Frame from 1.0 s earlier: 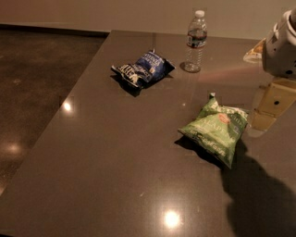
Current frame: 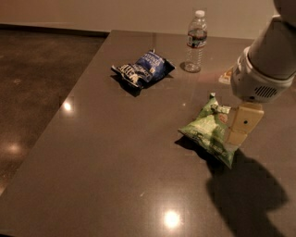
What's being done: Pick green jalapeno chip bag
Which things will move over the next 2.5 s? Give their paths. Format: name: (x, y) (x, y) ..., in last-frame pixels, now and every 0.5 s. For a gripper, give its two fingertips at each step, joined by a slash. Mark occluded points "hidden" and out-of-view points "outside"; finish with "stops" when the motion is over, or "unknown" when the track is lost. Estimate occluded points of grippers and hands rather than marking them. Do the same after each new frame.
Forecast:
green jalapeno chip bag: (217, 131) (217, 128) (217, 126) (215, 122) (210, 112) (207, 105)
robot gripper: (221, 81)/(229, 148) (216, 95)/(223, 146) (212, 110)/(217, 143) (208, 118)/(212, 137) (204, 110)/(207, 125) (202, 105)/(203, 117)

